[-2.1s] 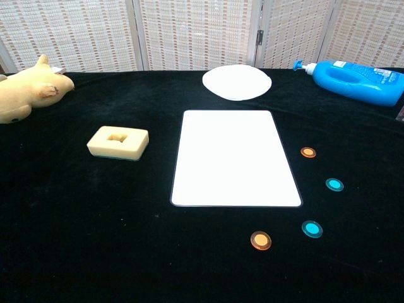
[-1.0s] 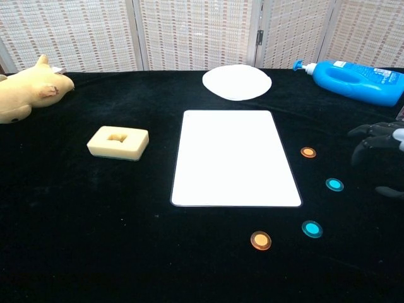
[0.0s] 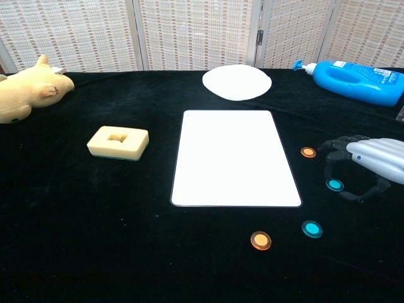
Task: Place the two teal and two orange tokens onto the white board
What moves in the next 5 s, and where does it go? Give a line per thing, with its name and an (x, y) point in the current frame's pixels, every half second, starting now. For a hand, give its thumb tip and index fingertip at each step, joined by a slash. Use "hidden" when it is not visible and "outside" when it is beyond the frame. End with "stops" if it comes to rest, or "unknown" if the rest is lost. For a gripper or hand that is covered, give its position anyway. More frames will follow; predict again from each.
teal token: (335, 184) (334, 182) (309, 173) (258, 171) (227, 186) stops
teal token: (312, 229) (312, 229) (312, 229) (312, 229) (312, 229) (312, 229) (312, 229) (312, 229) (312, 229) (310, 224) (297, 204)
five-fingered robot hand: (340, 194)/(328, 177) (339, 189)/(327, 175) (314, 181)/(301, 166) (266, 177)/(248, 155) (241, 182)/(213, 146) (296, 158)/(281, 140) (322, 214)/(301, 196) (324, 235)/(299, 215) (323, 238)/(299, 219) (318, 233)/(300, 218) (305, 213)/(287, 197)

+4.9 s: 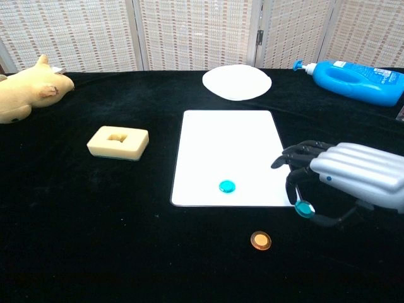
teal token: (304, 209) (268, 184) (254, 182) (250, 187) stops
orange token: (261, 240) (261, 240) (261, 240) (261, 240) (261, 240) (261, 240) (261, 240) (265, 243) (257, 205) (234, 167) (219, 153)
five-fingered robot hand: (312, 218)/(294, 202) (275, 193)/(259, 179) (260, 191)/(246, 177) (260, 189)/(236, 166) (268, 210)/(242, 190) (273, 247)/(247, 230) (276, 250)/(251, 235) (276, 250)/(254, 236) (266, 212)/(247, 199) (241, 173)/(227, 161) (227, 154)/(210, 138)

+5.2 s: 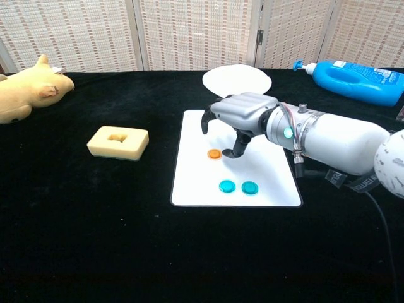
orange token: hidden (308, 152) (308, 152) (308, 152) (307, 152) (300, 149) (272, 142) (245, 148) (239, 150) (238, 152) (238, 154)
five-fingered robot hand: (224, 152)/(205, 132) (272, 140)/(252, 116) (319, 149)/(305, 134) (318, 158)/(306, 145) (312, 158)/(301, 147) (305, 156)/(294, 144) (276, 149)/(265, 138) (250, 155)/(240, 144) (245, 157)/(233, 146) (246, 149)/(229, 130) (309, 119)/(285, 81)

